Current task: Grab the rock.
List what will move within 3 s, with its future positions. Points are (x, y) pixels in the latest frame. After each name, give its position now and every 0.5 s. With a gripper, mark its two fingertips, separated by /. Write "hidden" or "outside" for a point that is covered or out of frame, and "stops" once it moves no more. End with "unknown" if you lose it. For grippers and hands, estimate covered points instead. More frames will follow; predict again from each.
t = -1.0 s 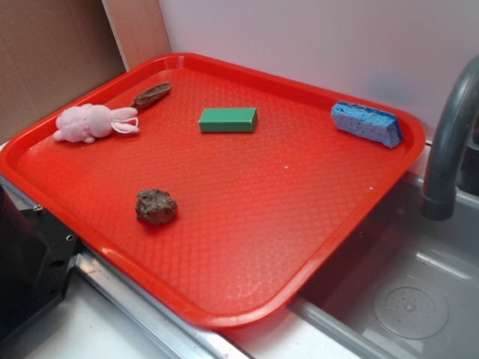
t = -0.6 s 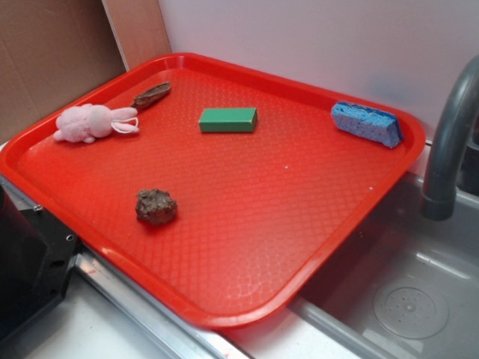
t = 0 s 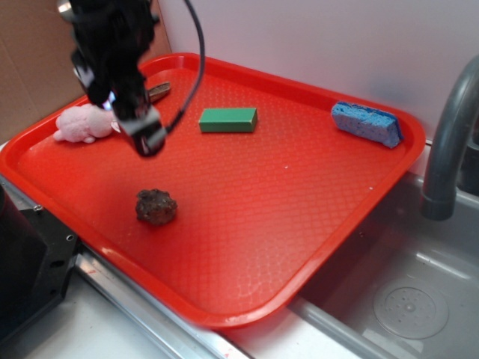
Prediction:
brown rock: (156, 206) (140, 218) (132, 222) (129, 224) hidden hidden hidden
robot's right gripper: (116, 109)/(150, 141) (139, 175)/(164, 207) (105, 155)/(129, 183) (99, 174)/(127, 205) (123, 215)/(151, 249) (105, 194)/(129, 216) (65, 51)/(105, 56)

